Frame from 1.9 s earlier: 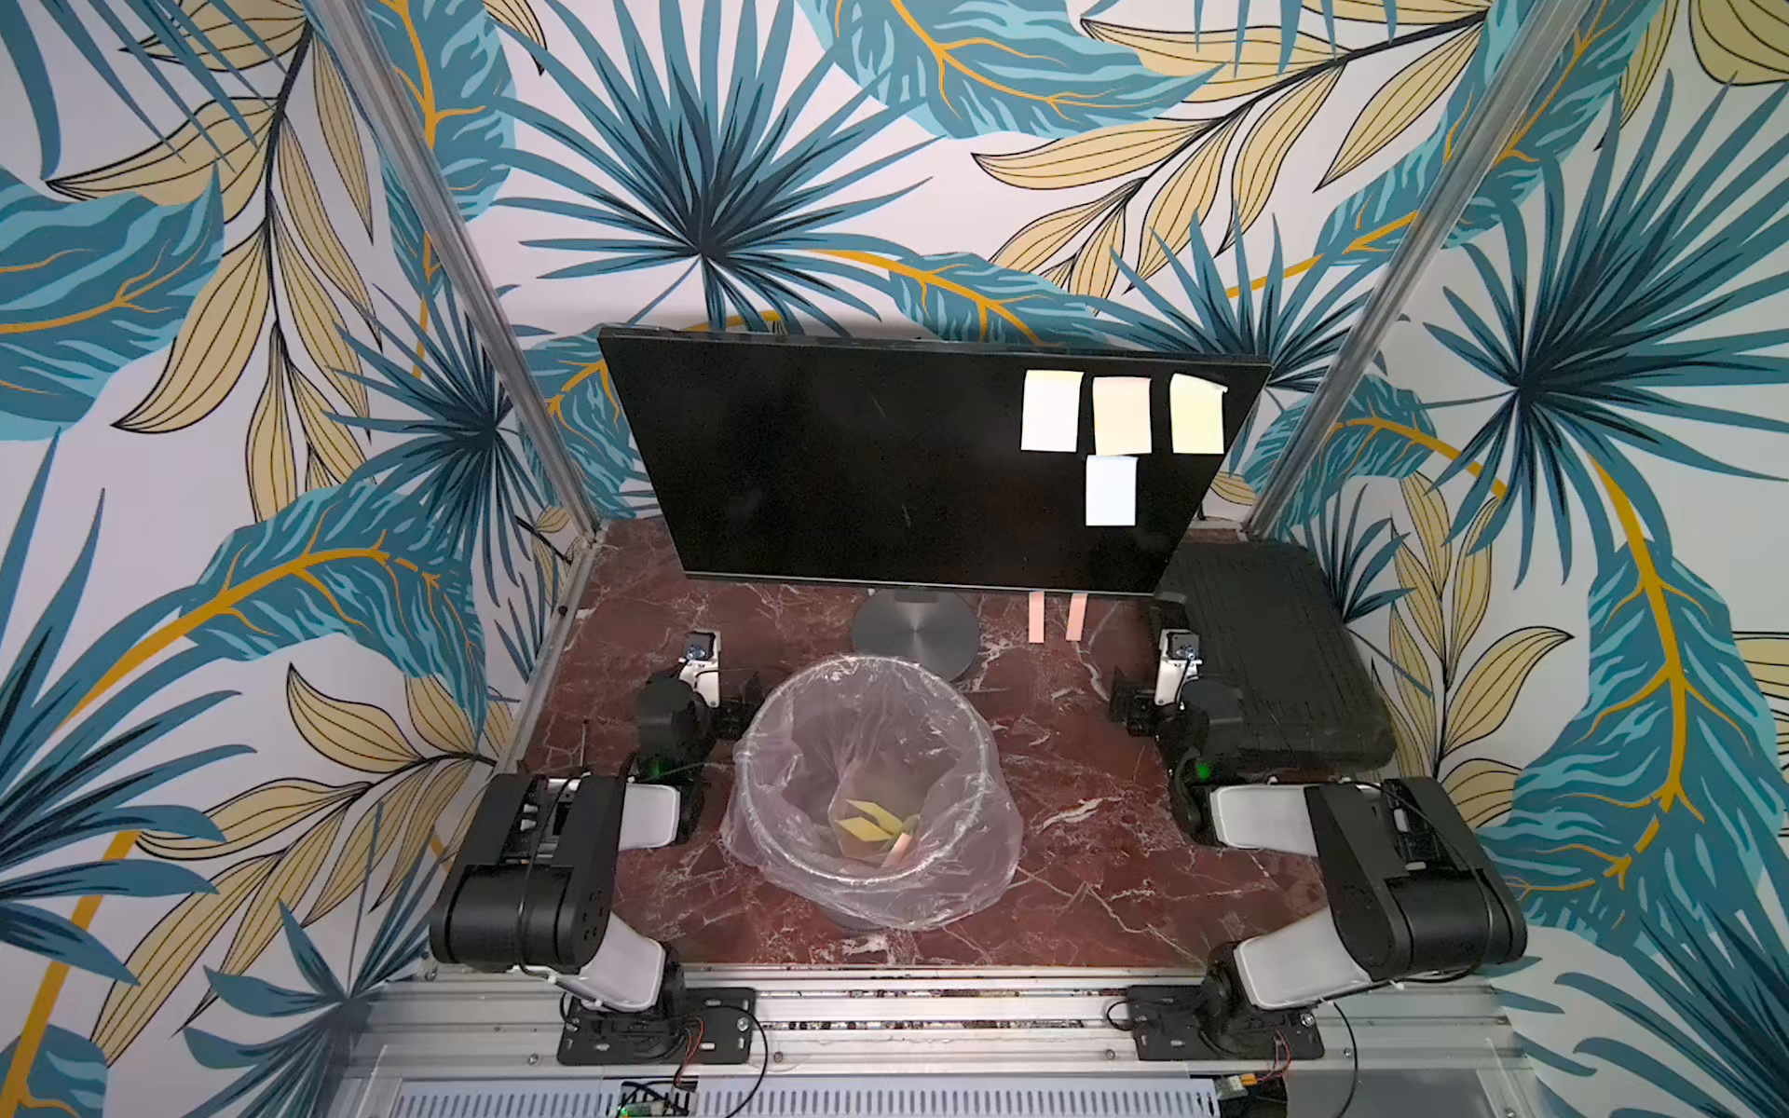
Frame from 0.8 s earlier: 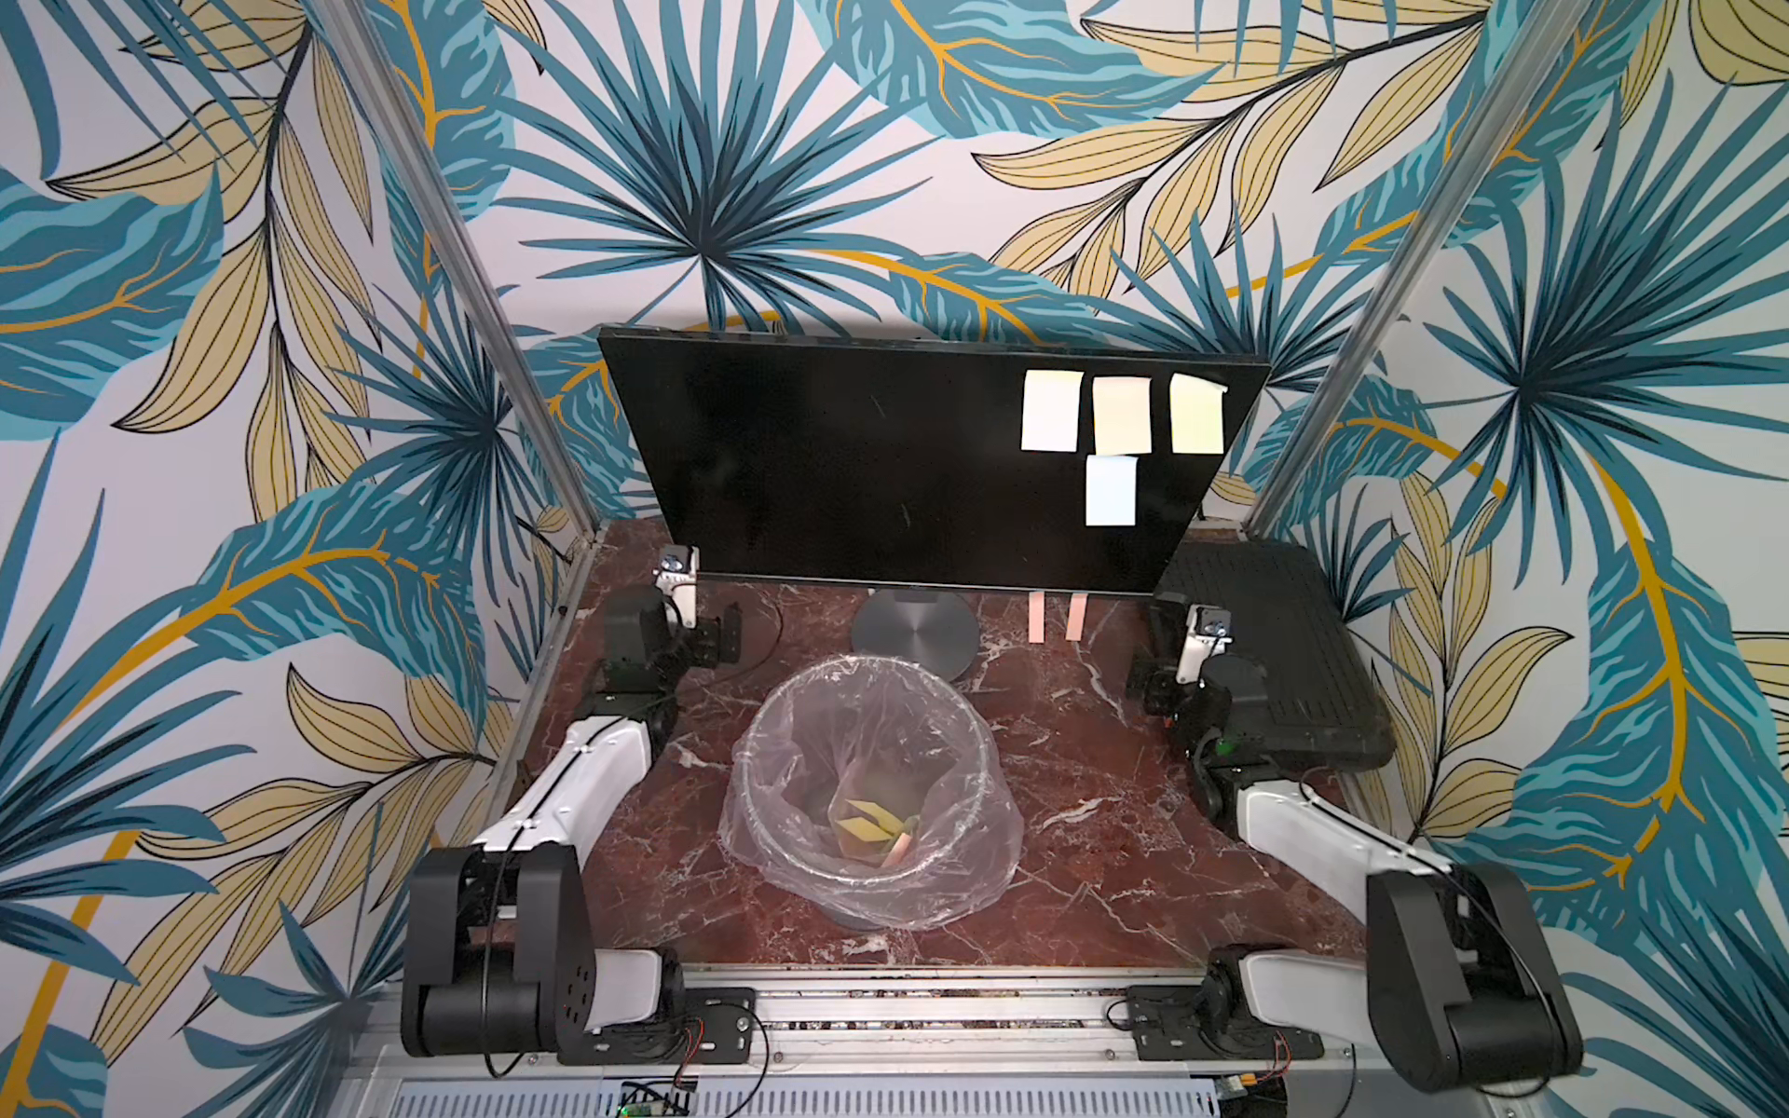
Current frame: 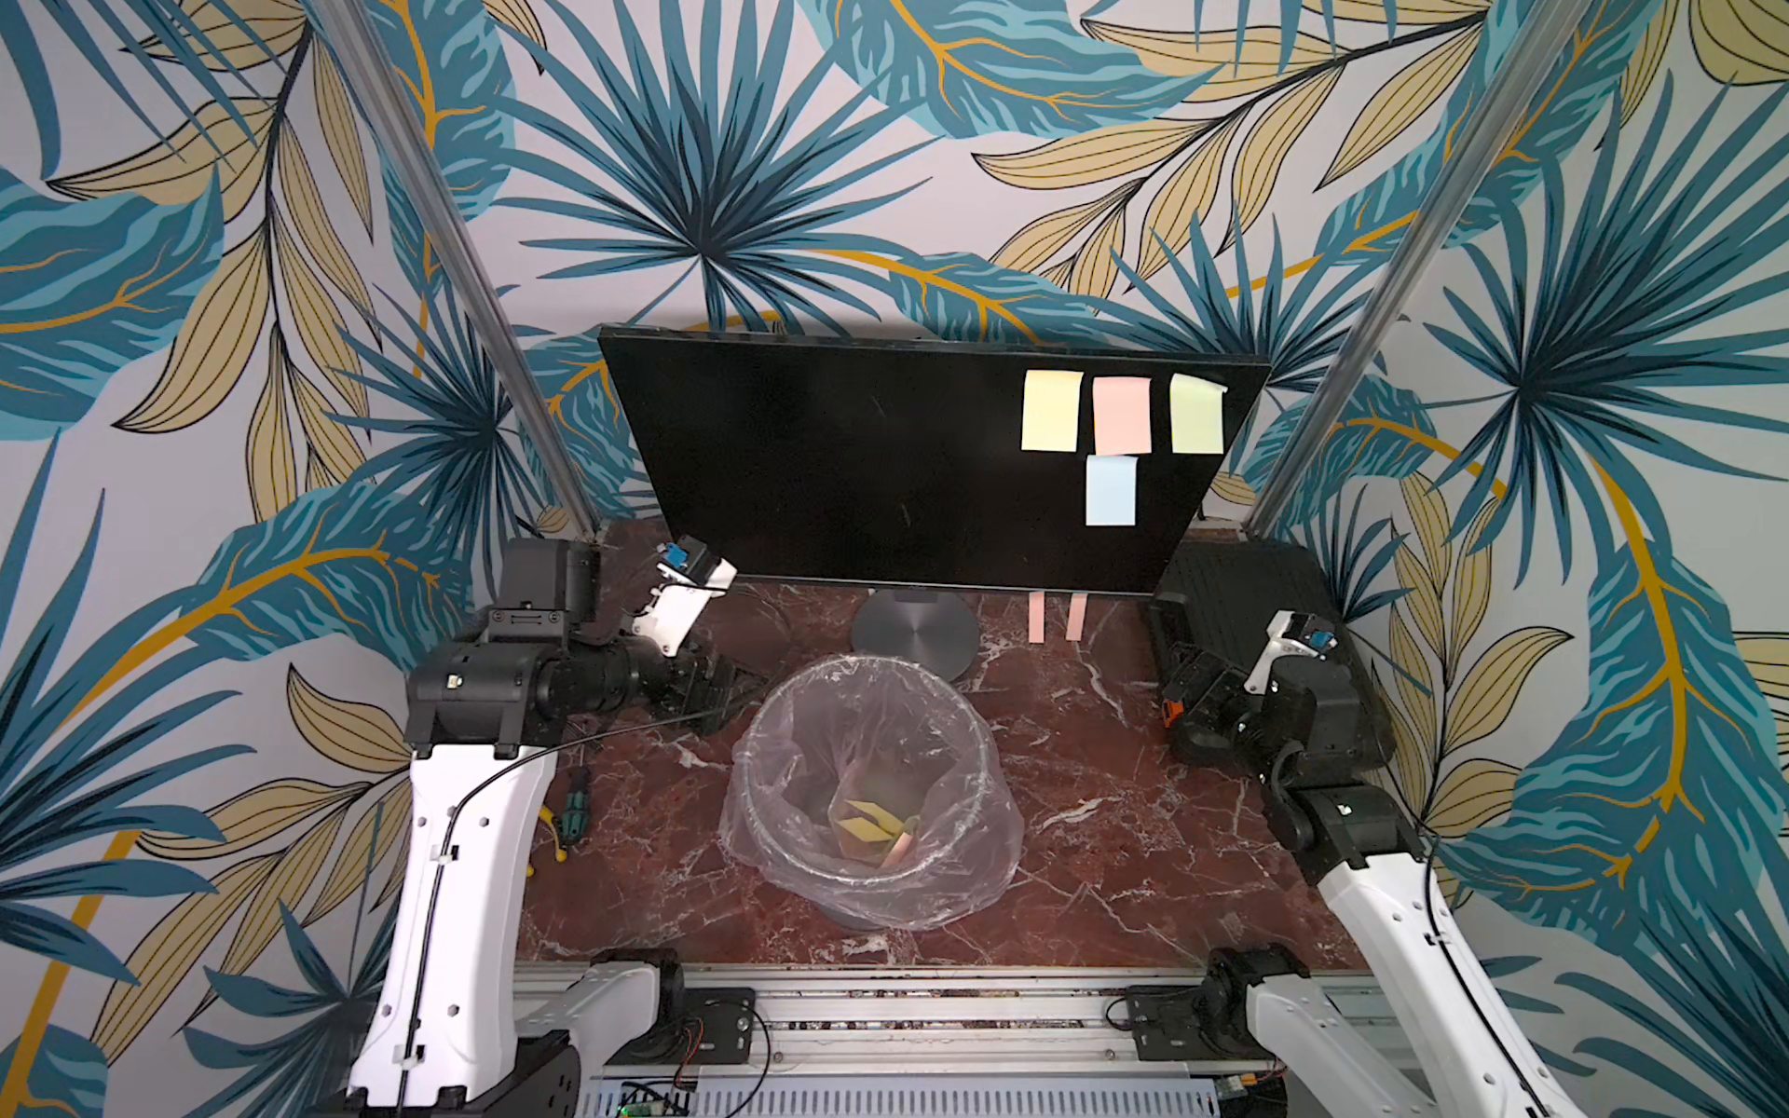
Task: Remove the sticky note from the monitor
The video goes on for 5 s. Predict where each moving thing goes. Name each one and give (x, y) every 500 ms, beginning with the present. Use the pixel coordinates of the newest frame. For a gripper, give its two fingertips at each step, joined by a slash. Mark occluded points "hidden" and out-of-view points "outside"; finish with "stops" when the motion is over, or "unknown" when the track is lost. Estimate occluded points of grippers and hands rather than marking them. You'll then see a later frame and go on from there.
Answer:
green sticky note: (1196, 414) (1196, 414) (1196, 414) (1196, 414) (1196, 414) (1197, 416) (1200, 425) (1141, 484) (978, 632) (890, 765) (872, 830)
robot's left gripper: (713, 648)/(766, 682) (773, 676)/(813, 705) stops
robot's right gripper: (1175, 649)/(1240, 682) (1171, 657)/(1236, 688) (1179, 558)/(1219, 592) (1194, 472)/(1206, 515) (1190, 428)/(1191, 471) (1198, 429)/(1198, 442) (1221, 438)/(1221, 438) (1210, 481)/(1210, 481) (995, 642)/(995, 641) (896, 760)/(908, 739) (914, 733)/(939, 694)

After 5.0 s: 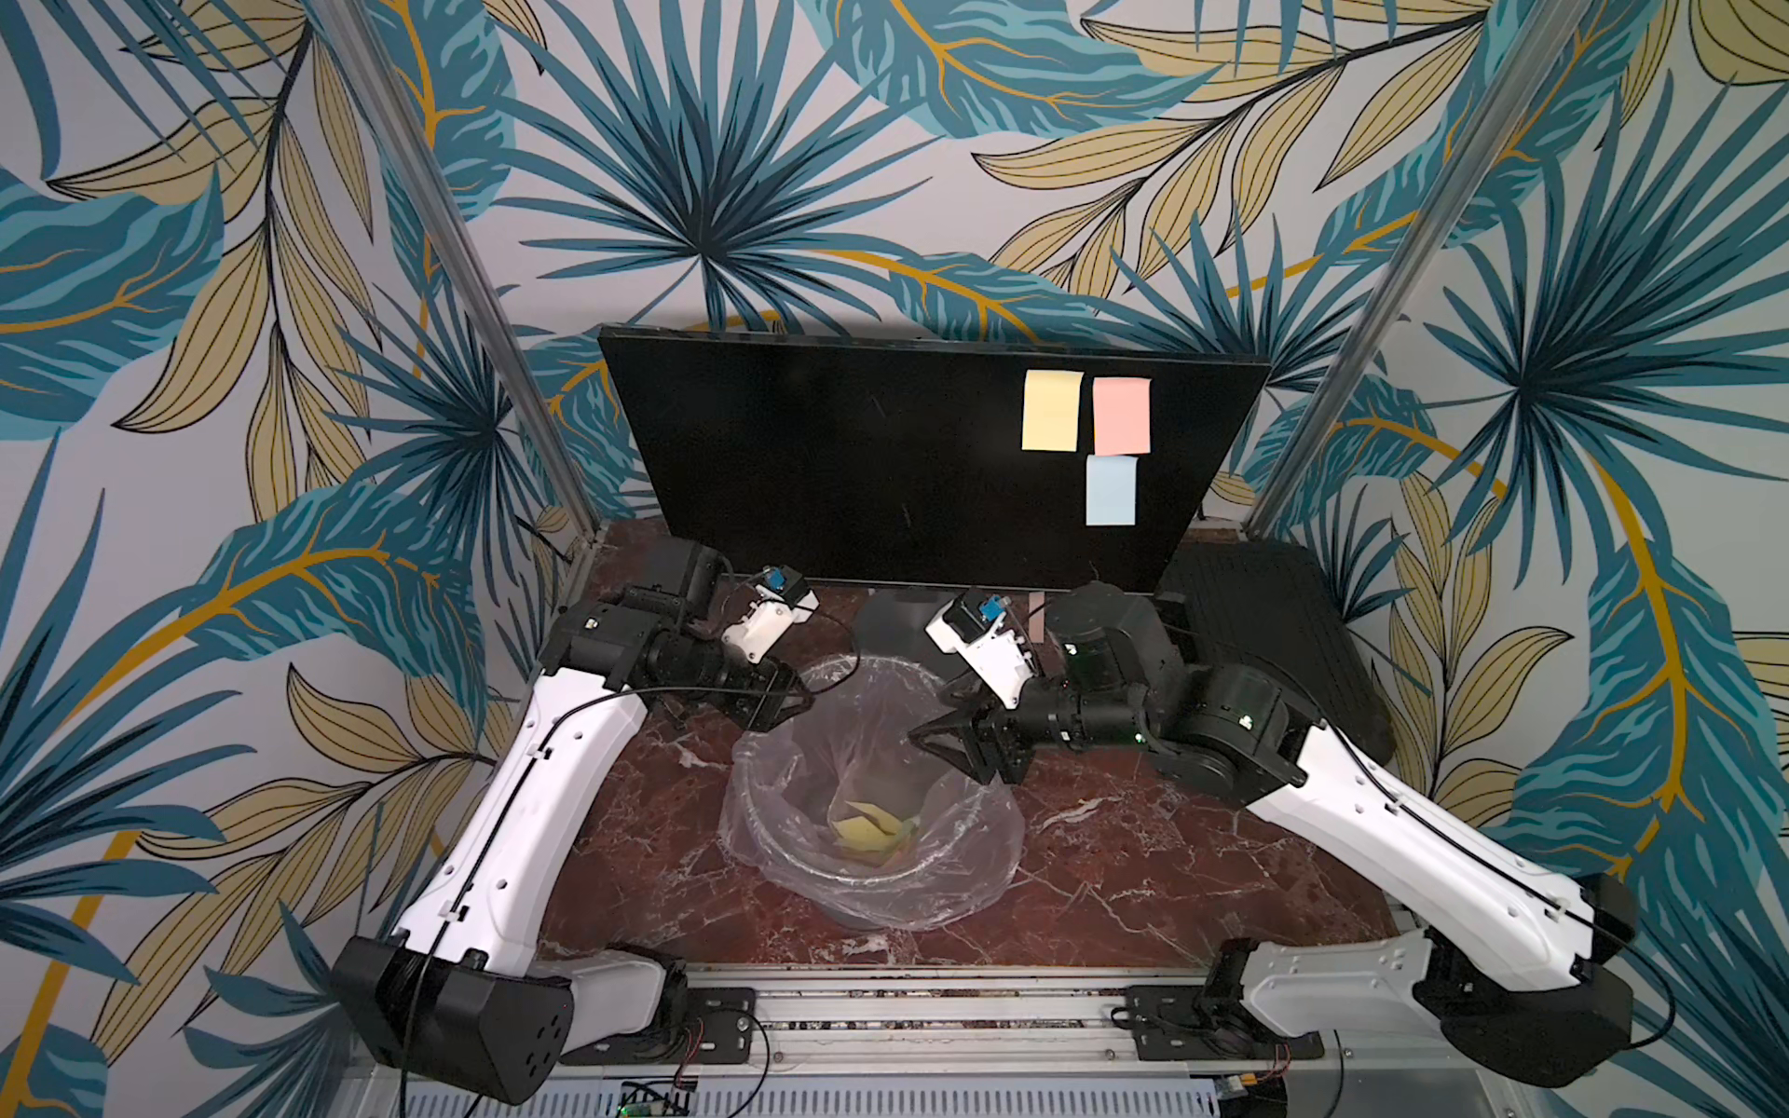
pink sticky note: (1121, 416) (1121, 416) (1121, 416) (1121, 416) (1121, 416) (1131, 413) (1139, 419) (1035, 541) (949, 683) (903, 830) (886, 841)
robot's right gripper: (911, 737)/(936, 699) (1080, 581)/(1125, 575) (1134, 479)/(1160, 501) (1128, 432)/(1147, 457) (1125, 428)/(1136, 443) (1138, 431)/(1138, 431) (1155, 433)/(1155, 433) (1065, 539)/(1065, 539) (936, 699)/(936, 699) (878, 766)/(893, 740) (904, 722)/(925, 688)

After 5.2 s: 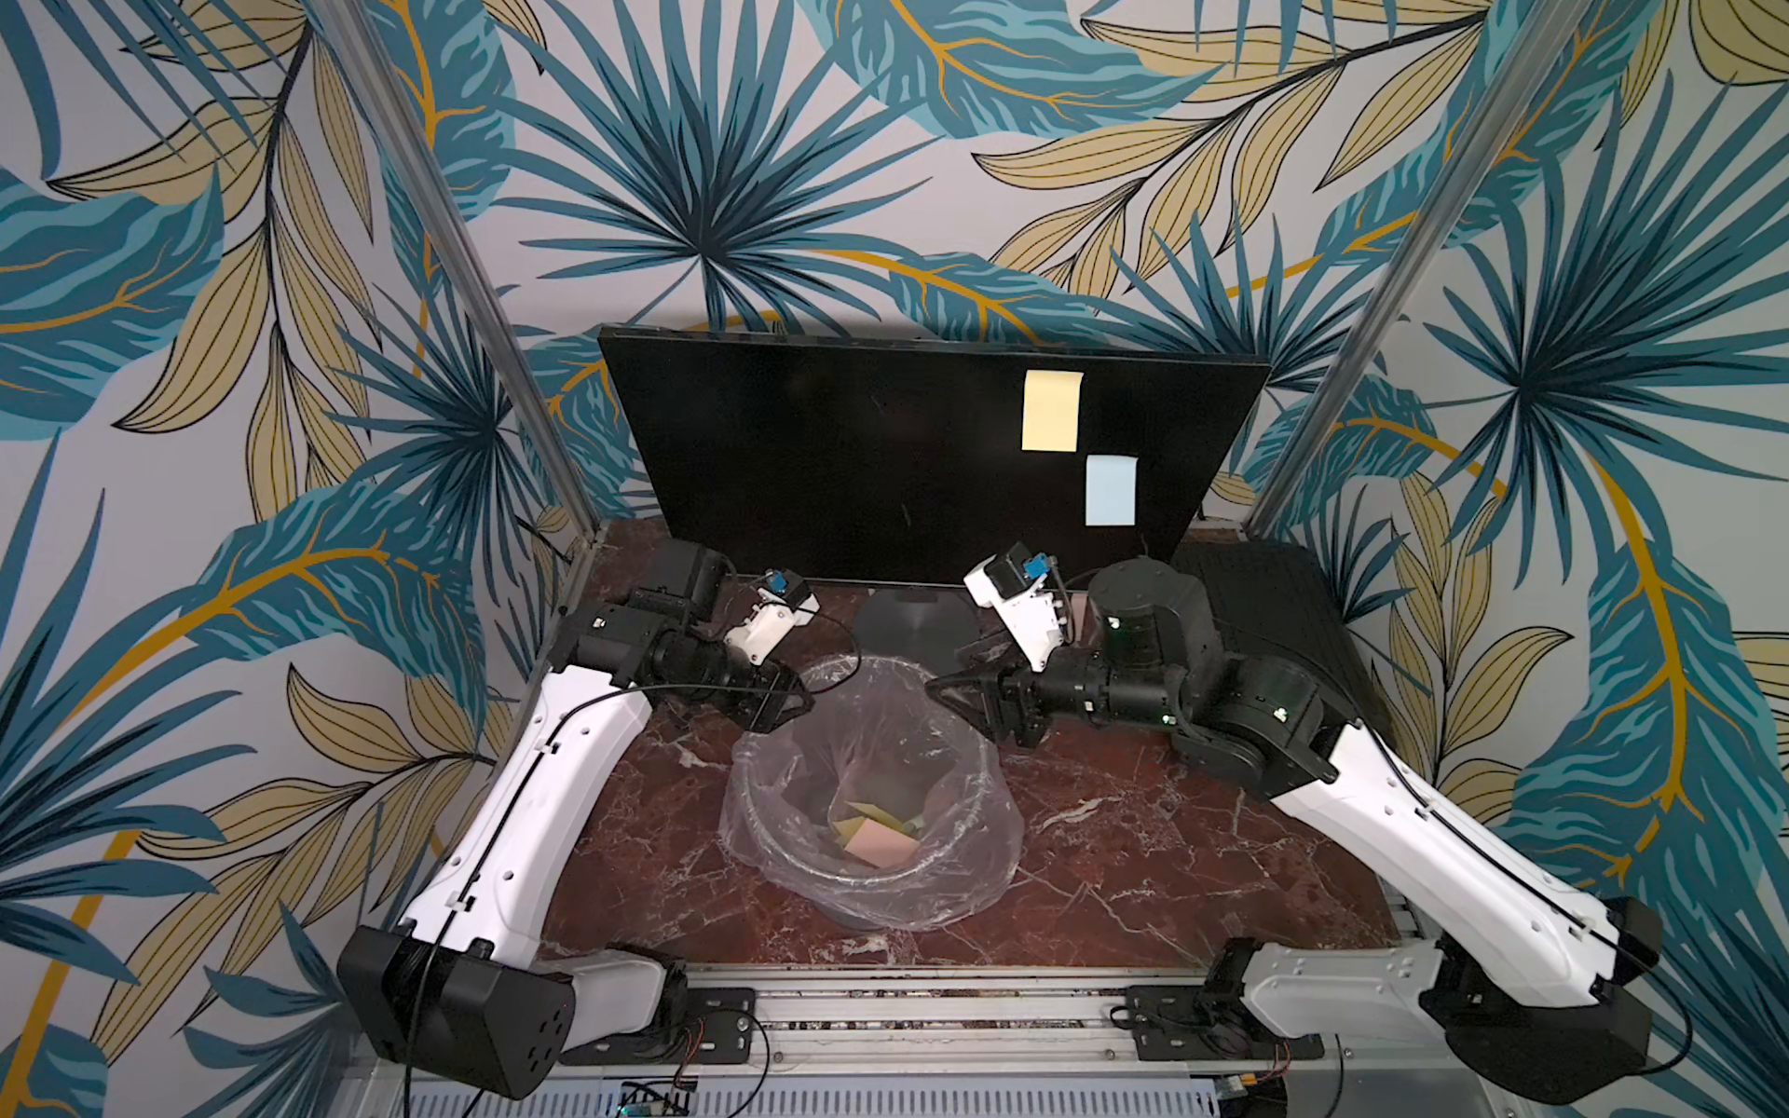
yellow sticky note: (1051, 411) (1051, 411) (1051, 411) (1051, 411) (1051, 411) (1051, 410) (1052, 409) (1052, 414) (1047, 423) (986, 549) (916, 700)
robot's right gripper: (928, 689)/(955, 659) (1036, 592)/(1070, 587) (1074, 510)/(1106, 521) (1076, 451)/(1103, 469) (1056, 434)/(1080, 452) (1048, 429)/(1064, 442) (1055, 432)/(1059, 435) (1067, 433)/(1067, 433) (1057, 443)/(1057, 443) (999, 566)/(999, 565) (933, 711)/(933, 710)

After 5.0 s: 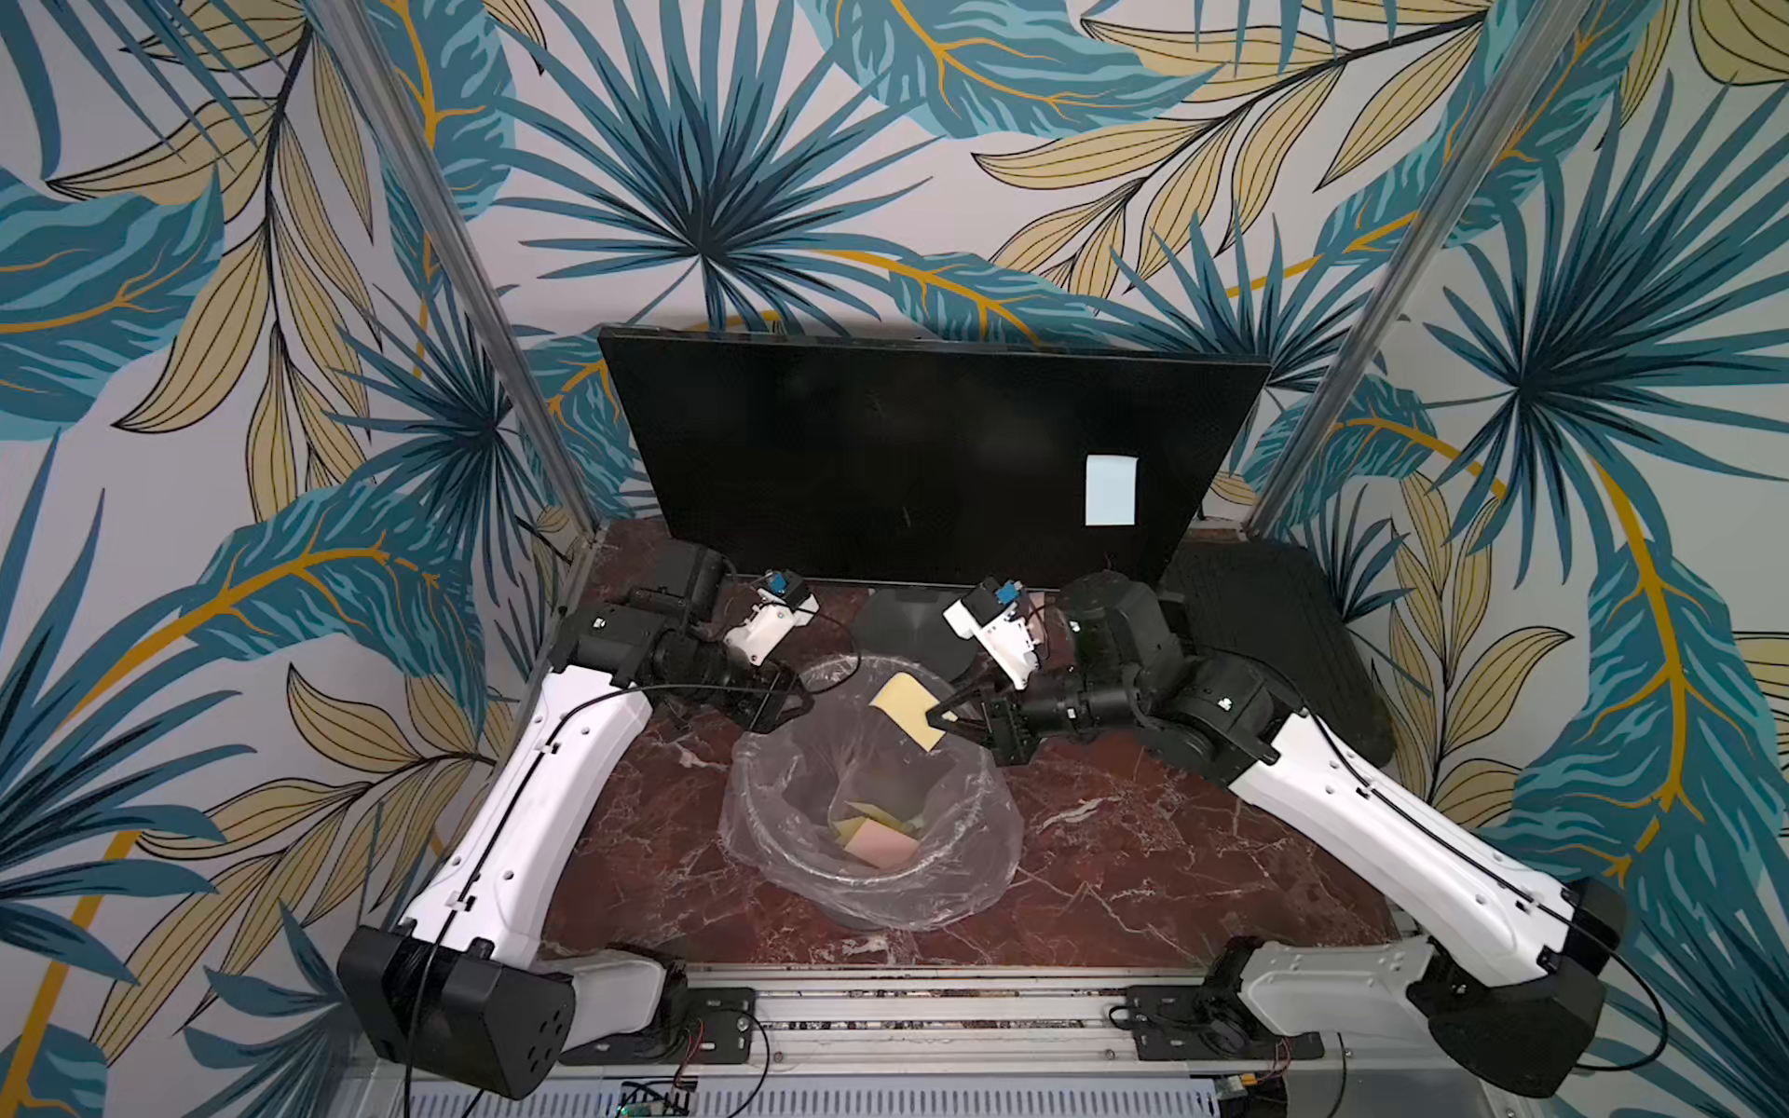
yellow sticky note: (911, 710) (878, 757) (868, 765) (874, 763) (860, 765) (863, 767) (860, 785) (869, 746) (868, 732) stops
robot's left gripper: (784, 687)/(810, 706) (784, 688)/(811, 706) (784, 688)/(811, 706) (784, 688)/(811, 706) (784, 688)/(811, 706) (784, 688)/(811, 706) (784, 688)/(811, 706) (770, 641)/(813, 673) (815, 672)/(851, 714) (814, 698)/(847, 741) (832, 703)/(857, 748)
robot's right gripper: (929, 717)/(929, 717) (883, 775)/(895, 754) (863, 791)/(881, 750) (863, 807)/(886, 749) (840, 841)/(862, 764) (843, 845)/(865, 758) (853, 862)/(867, 768) (844, 811)/(876, 730) (836, 798)/(870, 718) (841, 781)/(876, 702) (839, 792)/(868, 716)

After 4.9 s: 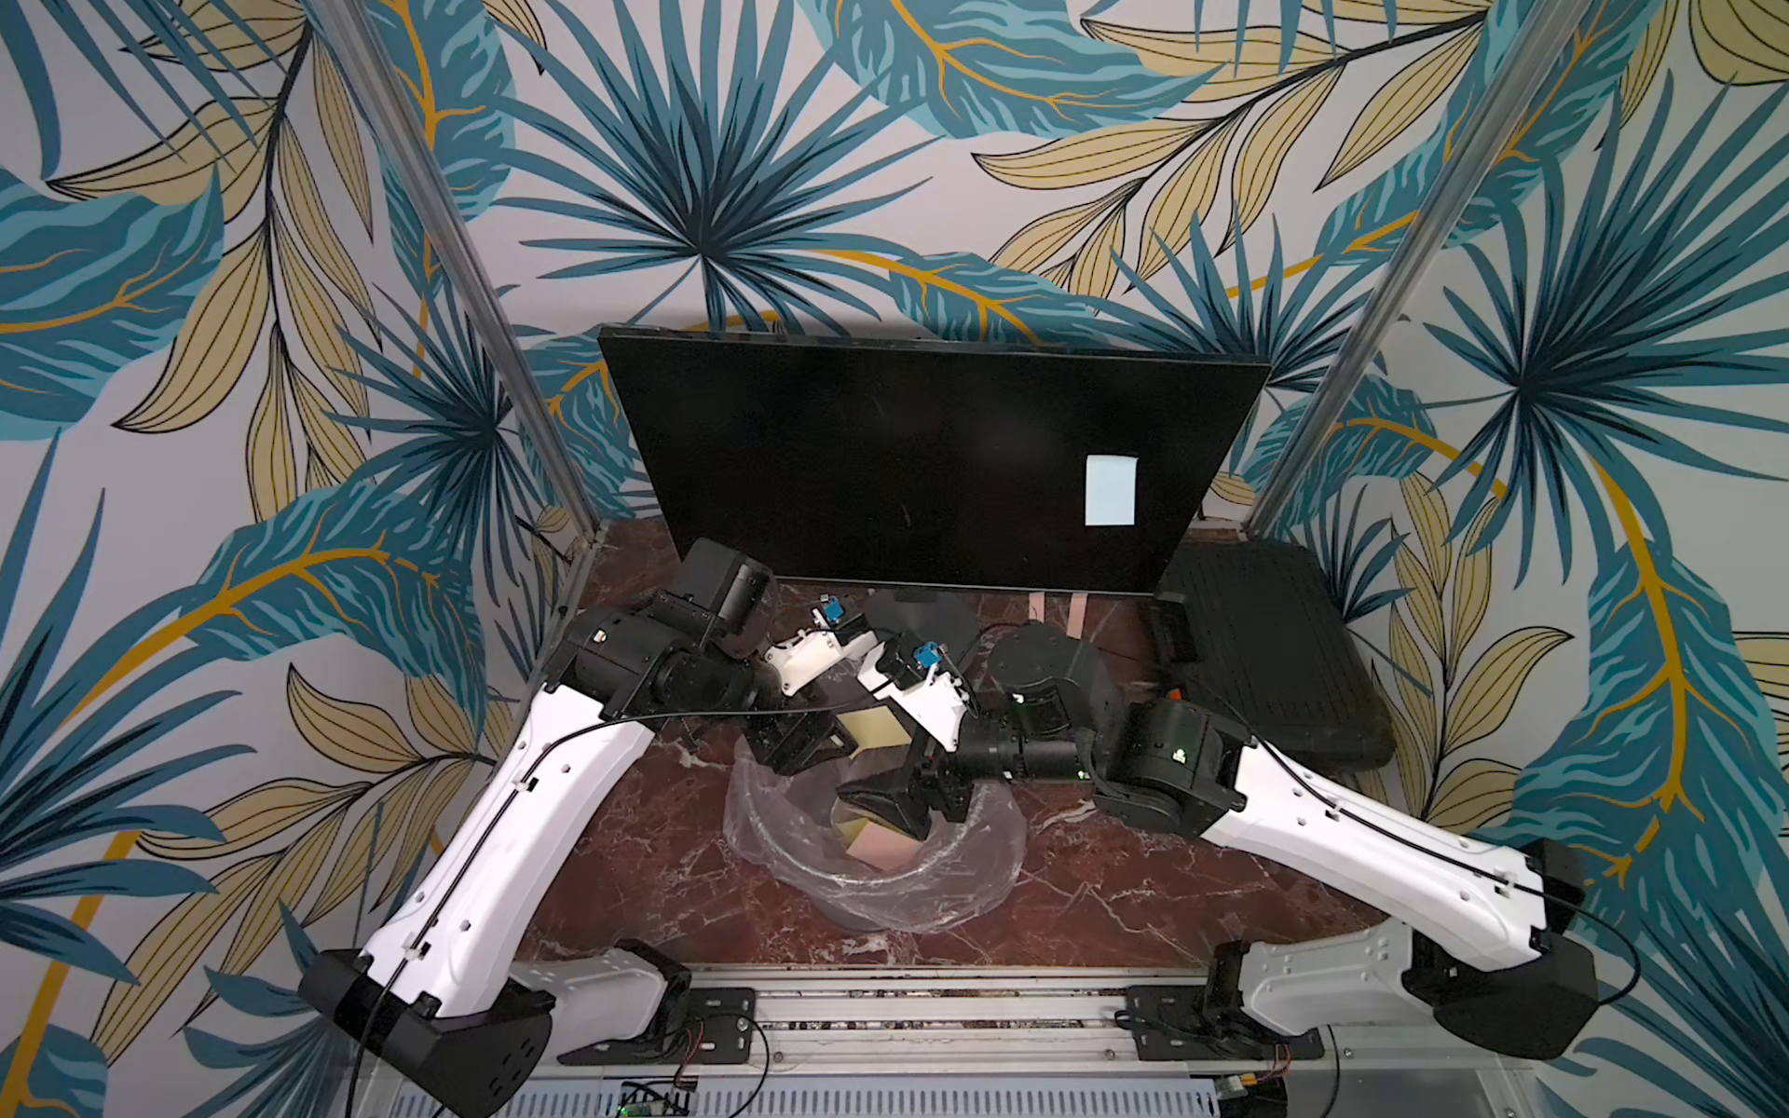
yellow sticky note: (875, 727) (881, 752) (871, 806) stops
robot's left gripper: (825, 702)/(852, 748) (857, 714)/(864, 729) (823, 678)/(854, 732) (765, 644)/(809, 690) (775, 678)/(806, 708) (788, 682)/(813, 705) stops
robot's right gripper: (840, 789)/(870, 712) (840, 793)/(867, 719) (870, 769)/(902, 692) (973, 667)/(1030, 627) (1096, 590)/(1157, 595) (1122, 546)/(1164, 574) (1098, 514)/(1130, 539) (1096, 503)/(1123, 523) (1105, 493)/(1127, 510) (1111, 494)/(1120, 500) (1121, 494)/(1121, 495)

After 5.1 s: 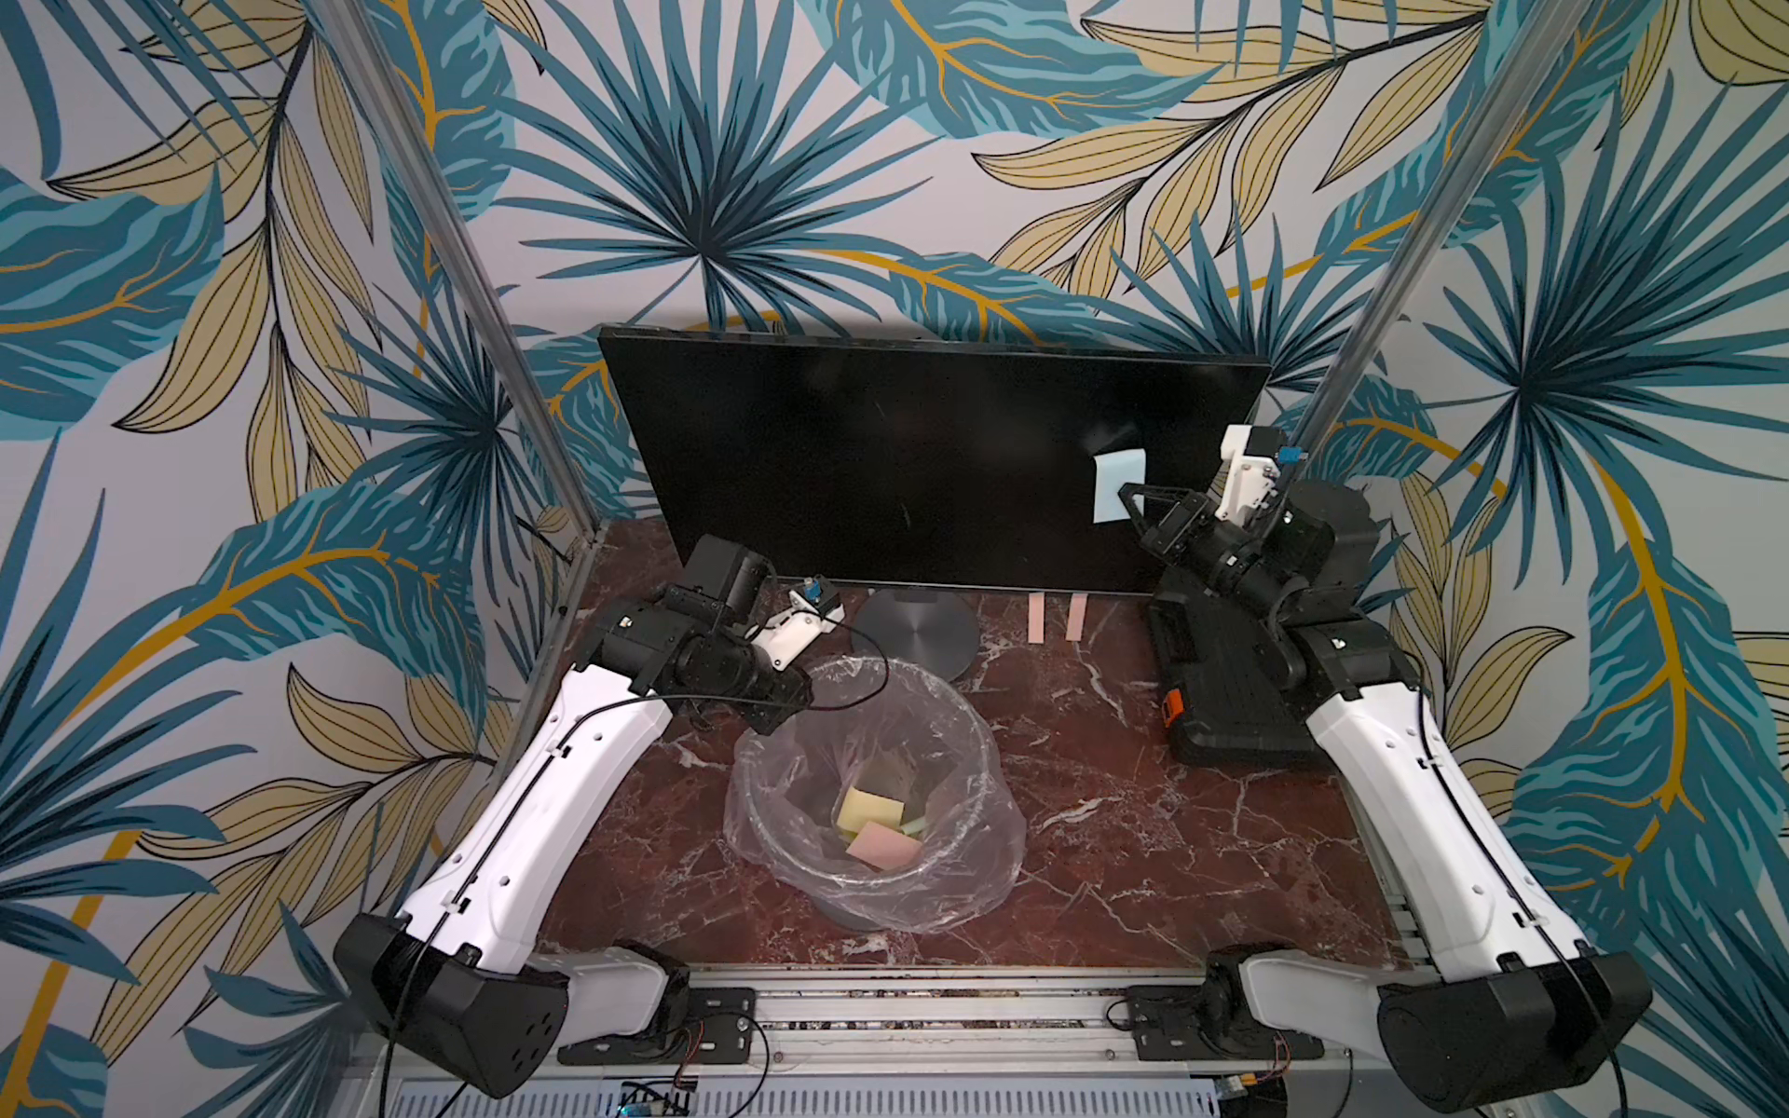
blue sticky note: (1118, 486) (1103, 515) (1010, 631) (915, 734) (886, 759) (876, 761) (880, 756) (874, 755) (877, 756) (870, 780) (878, 783)
robot's left gripper: (790, 683)/(810, 702) (789, 683)/(809, 702) (788, 682)/(807, 701) (789, 685)/(808, 703) (789, 685)/(808, 704) (789, 685)/(809, 704) (789, 679)/(818, 708) (805, 653)/(842, 699) (831, 704)/(858, 751) (811, 705)/(840, 757) (786, 670)/(822, 720)
robot's right gripper: (1123, 493)/(1124, 493) (1124, 511)/(1125, 511) (1011, 645)/(1011, 645) (916, 736)/(916, 736) (877, 774)/(895, 742) (843, 801)/(869, 753) (856, 795)/(881, 740) (850, 797)/(870, 740) (847, 776)/(872, 722) (849, 755)/(876, 706) (878, 741)/(906, 691)

